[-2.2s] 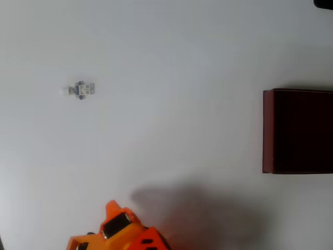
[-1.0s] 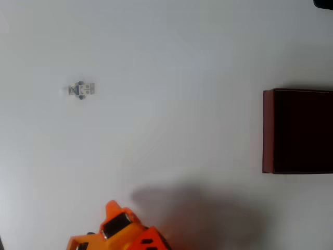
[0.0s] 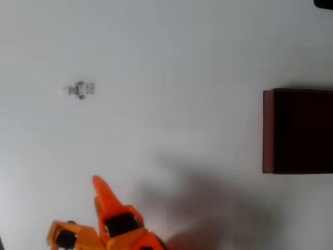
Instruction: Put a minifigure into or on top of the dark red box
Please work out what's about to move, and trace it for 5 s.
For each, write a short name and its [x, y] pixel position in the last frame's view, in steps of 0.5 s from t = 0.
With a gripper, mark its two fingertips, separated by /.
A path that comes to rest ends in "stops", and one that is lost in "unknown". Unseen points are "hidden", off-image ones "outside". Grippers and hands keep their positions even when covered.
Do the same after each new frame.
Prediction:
gripper: [99, 198]/[97, 180] [92, 175]/[86, 153] [106, 153]/[109, 130] [76, 144]/[80, 121] [78, 146]/[78, 123] [63, 139]/[61, 117] [69, 118]/[68, 95] [74, 107]/[74, 84] [82, 102]/[81, 80] [83, 102]/[83, 80] [83, 99]/[82, 78]

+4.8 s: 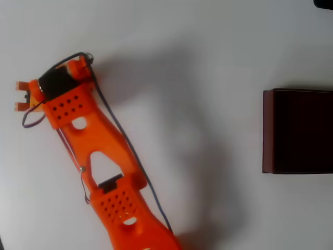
white minifigure: hidden hidden [89, 92] hidden hidden hidden hidden hidden [308, 107] stops
gripper: [83, 99]/[82, 78] [82, 98]/[81, 85] [83, 99]/[83, 94] [86, 106]/[86, 100] [174, 152]/[176, 146] [265, 160]/[269, 156] [298, 126]/[302, 123] [296, 129]/[309, 117] [207, 146]/[214, 131] [149, 179]/[149, 178] [134, 192]/[134, 192]

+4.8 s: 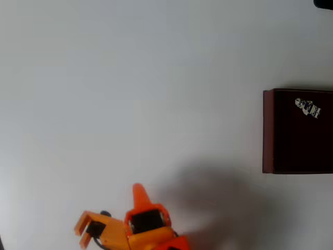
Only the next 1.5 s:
gripper: [138, 186]/[138, 186] [124, 195]/[124, 195] [118, 200]/[118, 200] [116, 202]/[116, 202]

